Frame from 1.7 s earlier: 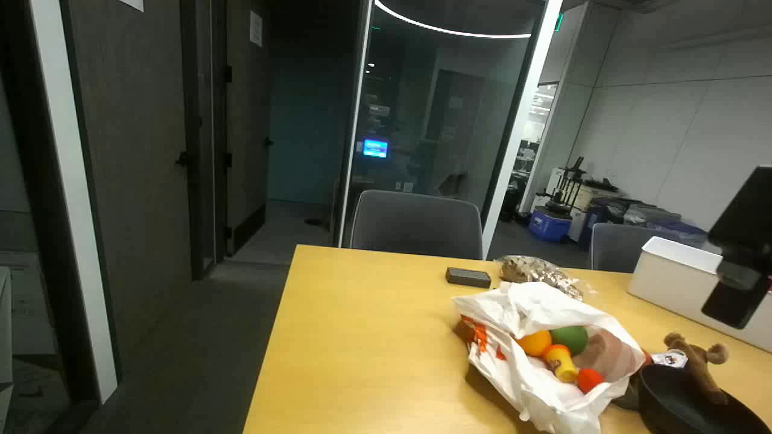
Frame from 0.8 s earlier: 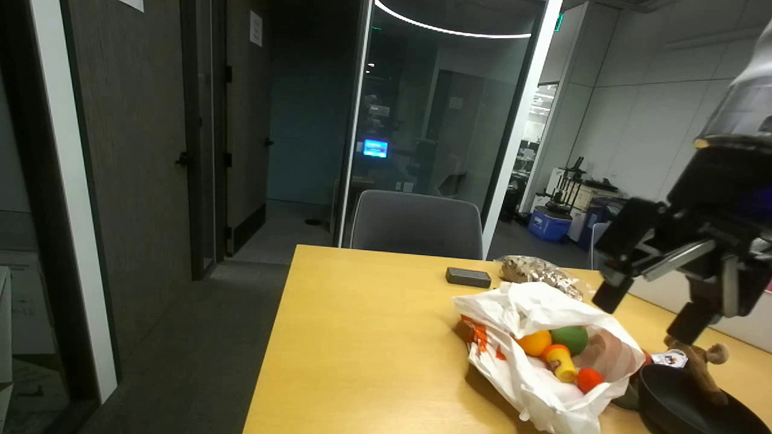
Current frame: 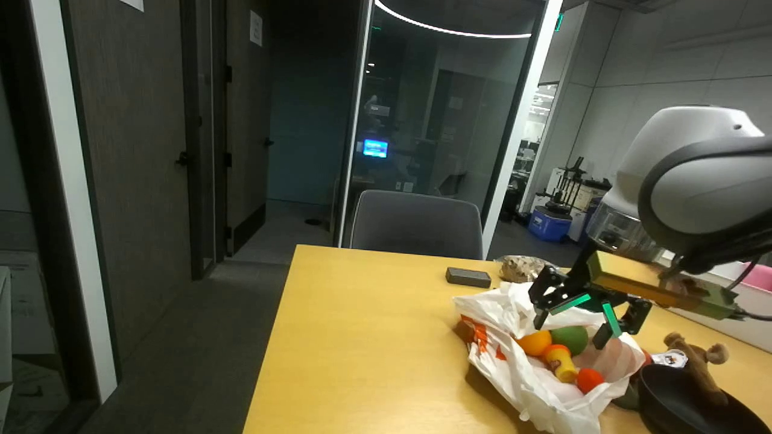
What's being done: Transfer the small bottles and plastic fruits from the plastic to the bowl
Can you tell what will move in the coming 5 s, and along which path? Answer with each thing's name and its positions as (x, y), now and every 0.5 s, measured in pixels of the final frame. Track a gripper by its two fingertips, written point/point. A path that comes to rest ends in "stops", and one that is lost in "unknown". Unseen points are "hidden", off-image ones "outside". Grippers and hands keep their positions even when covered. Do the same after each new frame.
small yellow bottle: (560, 363) (560, 363) (560, 364) (559, 362) (558, 355) (555, 347) (604, 325) (696, 325) (737, 365) (726, 402) (682, 407)
gripper: (594, 344)/(538, 327) (605, 351)/(551, 336) (601, 357)/(550, 343) (585, 375)/(539, 361) (565, 361)/(539, 353) (558, 353)/(533, 346) (590, 340)/(560, 331) (713, 324)/(670, 314) (767, 387)/(717, 374) (744, 406)/(701, 391) (719, 389)/(653, 358)

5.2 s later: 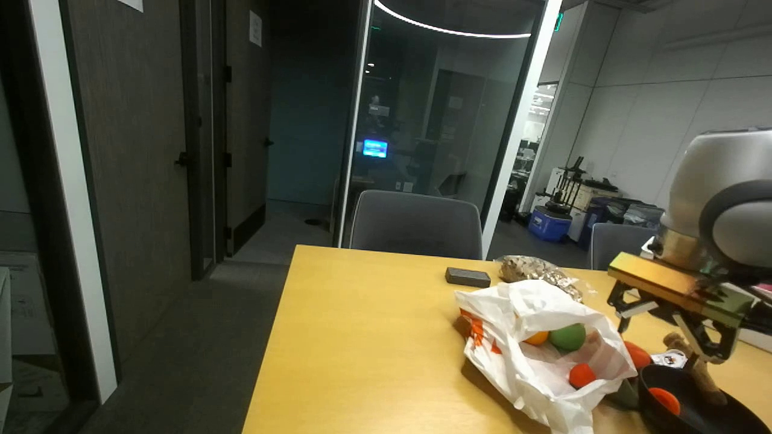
small yellow bottle: (661, 405) (682, 413) (680, 412) (679, 411) (675, 409) (674, 408) (674, 408) (672, 406) (672, 406) (674, 407) (679, 409)
red plastic strawberry: (583, 376) (583, 376) (583, 376) (583, 376) (583, 376) (578, 374) (570, 367) (569, 342) (619, 325) (693, 356) (709, 412)
gripper: (688, 364)/(625, 332) (592, 337)/(535, 306) (562, 337)/(509, 316) (583, 358)/(530, 340) (594, 366)/(544, 350) (593, 378)/(552, 364) (579, 376)/(553, 368) (570, 349)/(544, 339) (637, 328)/(603, 317) (725, 368)/(683, 356) (739, 404)/(687, 388)

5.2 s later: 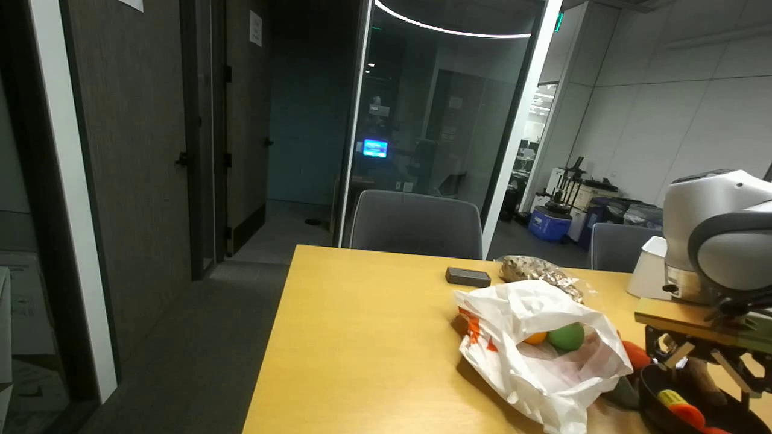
plastic orange: (532, 332) (532, 332) (532, 332) (532, 332) (532, 332) (532, 332) (529, 329) (524, 322) (518, 316) (515, 314) (512, 311)
green plastic fruit: (564, 335) (564, 335) (564, 335) (564, 335) (564, 337) (564, 338) (563, 337) (557, 332) (548, 322) (540, 315) hidden
white plastic bag: (543, 352) (543, 352) (543, 352) (543, 352) (543, 352) (543, 352) (540, 353) (531, 342) (519, 329) (510, 325) (507, 323)
gripper: (740, 405)/(674, 383) (654, 352)/(591, 325) (586, 348)/(531, 325) (596, 353)/(542, 336) (600, 370)/(547, 356) (597, 368)/(547, 353) (600, 361)/(557, 342) (568, 346)/(535, 319) (558, 327)/(529, 299) (544, 324)/(517, 295) (532, 324)/(509, 296)

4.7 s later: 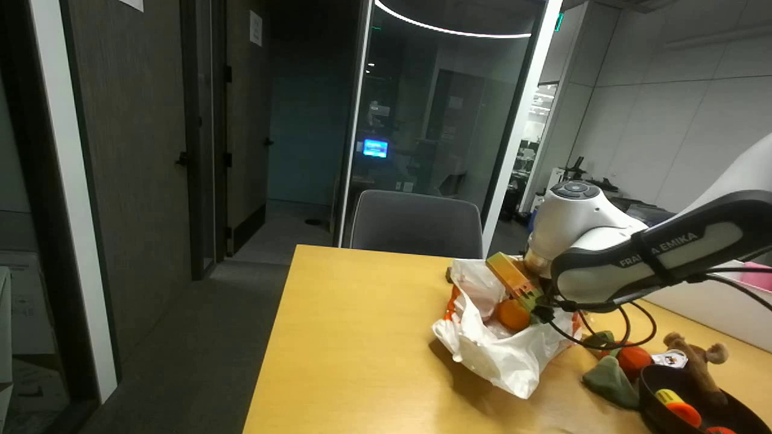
plastic orange: (514, 313) (511, 309) (509, 307) (514, 299) (533, 277) (571, 269) (608, 261) (649, 280) (682, 316) (688, 350) (695, 383)
green plastic fruit: (537, 313) hidden hidden hidden hidden hidden (564, 334) stops
white plastic bag: (508, 324) (506, 321) (505, 320) (507, 315) (514, 307) (529, 322) (544, 337) (550, 344) stops
gripper: (539, 328)/(513, 299) (527, 322)/(506, 295) (521, 330)/(508, 312) (522, 322)/(508, 305) (535, 298)/(516, 280) (579, 310)/(552, 293) (606, 284)/(580, 265) (658, 290)/(627, 270) (697, 343)/(656, 327) (718, 395)/(663, 375) (719, 366)/(654, 341)

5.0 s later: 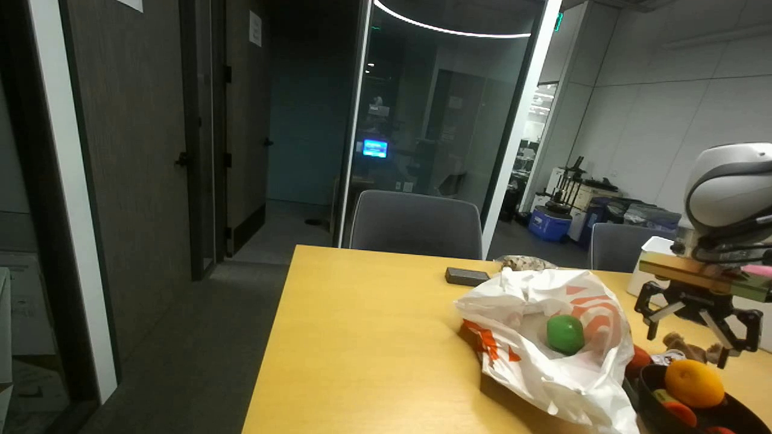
green plastic fruit: (564, 334) (564, 334) (564, 334) (564, 334) (565, 334) (567, 334) (568, 334) (568, 334) (568, 332) (565, 328) (570, 310)
gripper: (719, 366)/(654, 341) (673, 308)/(615, 283) (598, 314)/(548, 290) (588, 336)/(542, 315) (589, 342)/(548, 320) (586, 341)/(549, 320) (580, 338)/(553, 322) (588, 339)/(550, 317) (584, 337)/(553, 320) (581, 333)/(549, 316) (593, 315)/(556, 296)

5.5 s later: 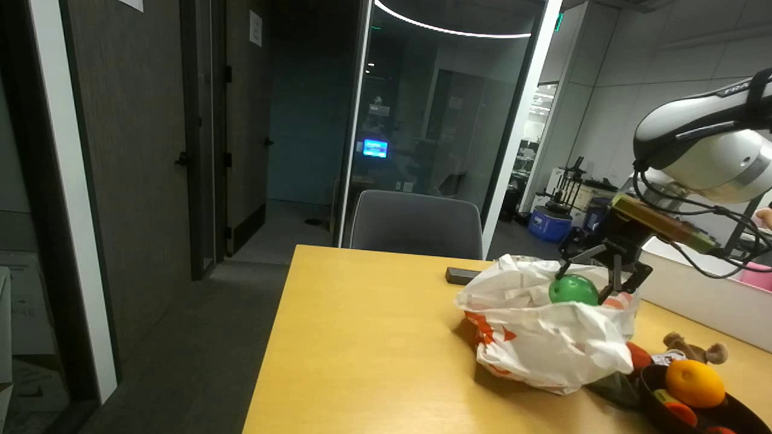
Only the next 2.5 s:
plastic orange: (695, 383) (695, 383) (695, 383) (702, 390) (709, 394) (712, 394)
green plastic fruit: (574, 293) (592, 284) (659, 297) (683, 348) (703, 391) (710, 406)
white plastic bag: (546, 324) (547, 341) (555, 340) (554, 345) stops
gripper: (596, 304)/(560, 282) (613, 292)/(580, 267) (688, 308)/(645, 283) (734, 368)/(678, 341) (731, 399)/(673, 373) (747, 392)/(677, 362)

